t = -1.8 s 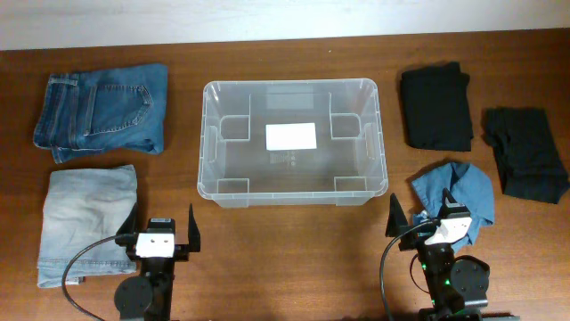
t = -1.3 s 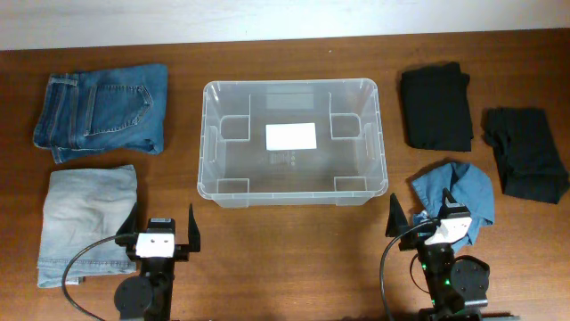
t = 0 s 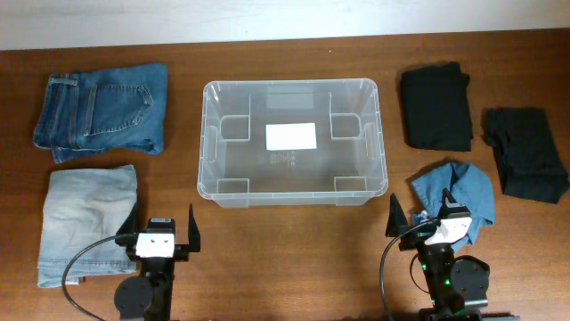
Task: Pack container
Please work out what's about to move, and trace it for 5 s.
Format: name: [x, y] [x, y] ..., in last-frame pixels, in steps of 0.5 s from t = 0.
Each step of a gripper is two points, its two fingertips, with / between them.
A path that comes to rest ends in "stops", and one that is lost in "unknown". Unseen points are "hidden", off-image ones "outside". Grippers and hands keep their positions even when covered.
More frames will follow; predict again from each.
robot's left gripper: [139, 205]/[189, 206] [139, 205]/[189, 206] [139, 205]/[189, 206] [112, 196]/[170, 191] [72, 117]/[142, 127] [70, 50]/[129, 62] [109, 88]/[154, 95] [127, 92]/[168, 101] [129, 104]/[169, 112] [127, 108]/[165, 116] [118, 113]/[157, 118]

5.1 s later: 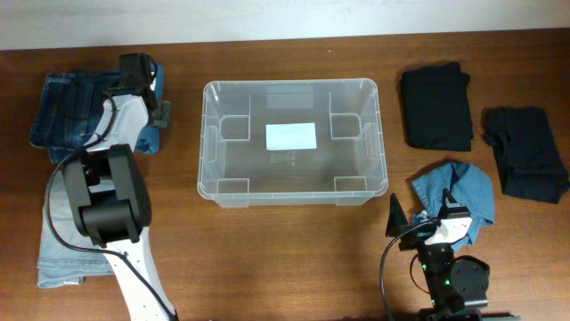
robot's left gripper: [118, 113]/[157, 118] [139, 115]/[141, 115] [116, 112]/[155, 116] [120, 85]/[161, 85] [132, 77]/[177, 74] [136, 91]/[183, 94] [126, 140]/[175, 138] [122, 148]/[171, 143] stops
robot's right gripper: [394, 194]/[440, 191] [394, 194]/[440, 191] [394, 194]/[440, 191] [394, 194]/[440, 191] [394, 194]/[440, 191] [396, 193]/[442, 190] [423, 181]/[477, 185] [512, 111]/outside [486, 96]/[520, 112] [477, 159]/[514, 182] [469, 188]/[506, 212]

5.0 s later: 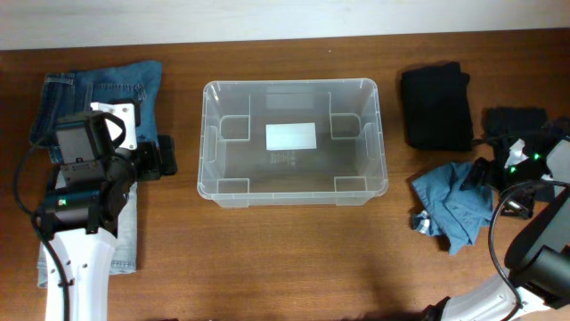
crumpled blue cloth: [455, 203] [454, 203] [454, 203] [455, 190] [458, 161] [461, 132] [424, 89] [316, 74] [267, 113] [248, 132] [249, 144]
robot's right gripper: [468, 189]/[505, 213] [463, 195]/[499, 217] [455, 190]/[488, 212] [465, 195]/[483, 208] [462, 196]/[462, 196] [481, 133]/[482, 133] [424, 72]/[424, 73] [306, 63]/[306, 63] [264, 102]/[265, 102] [249, 116]/[250, 116] [253, 132]/[254, 132]

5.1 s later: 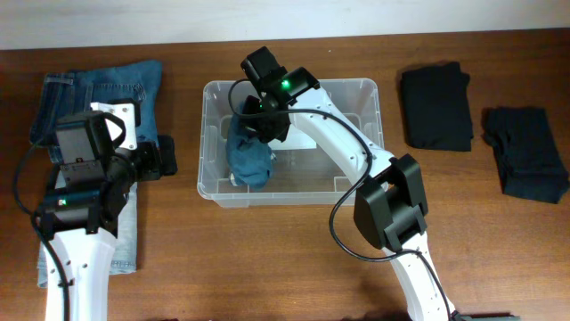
crumpled blue cloth: [249, 145] [247, 151] [255, 155] stops
robot's right gripper: [253, 132]/[255, 133] [239, 132]/[265, 141] [256, 128]/[288, 125] [285, 124]/[288, 123] [275, 145]/[277, 144] [270, 148]/[272, 148] [268, 138]/[273, 137] [251, 160]/[256, 159] [245, 170]/[249, 169] [258, 100]/[293, 92] [454, 51]/[502, 66]

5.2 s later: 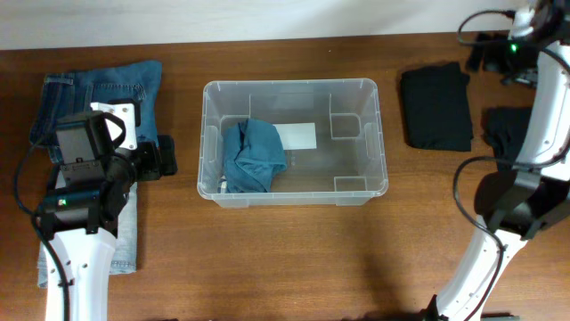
folded black garment: [436, 108] [436, 108] [436, 108] [434, 107] [431, 105] [425, 102] [426, 95] [437, 70] [391, 40] [313, 78] [274, 118]
robot's right gripper: [470, 70]/[515, 80] [469, 109]/[505, 113] [452, 117]/[482, 122] [446, 119]/[474, 125] [437, 118]/[463, 124] [438, 117]/[455, 120] [437, 114]/[438, 114] [457, 58]/[457, 58] [391, 32]/[391, 32] [300, 78]/[301, 78] [258, 114]/[259, 114]

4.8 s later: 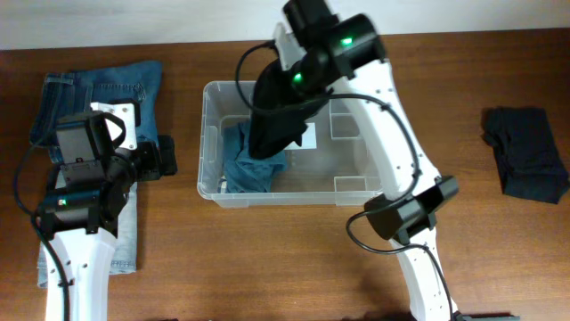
folded black garment: [282, 108] [262, 134] [279, 137] [289, 138] [297, 142] stops
robot's right gripper: [272, 103]/[273, 103] [259, 128]/[260, 128] [295, 129]/[296, 129] [303, 123]/[322, 121] [306, 121]/[324, 119] [285, 116]/[290, 115] [288, 125]/[291, 124] [290, 125]/[293, 125] [279, 126]/[280, 125] [281, 137]/[281, 137] [312, 108]/[313, 107]

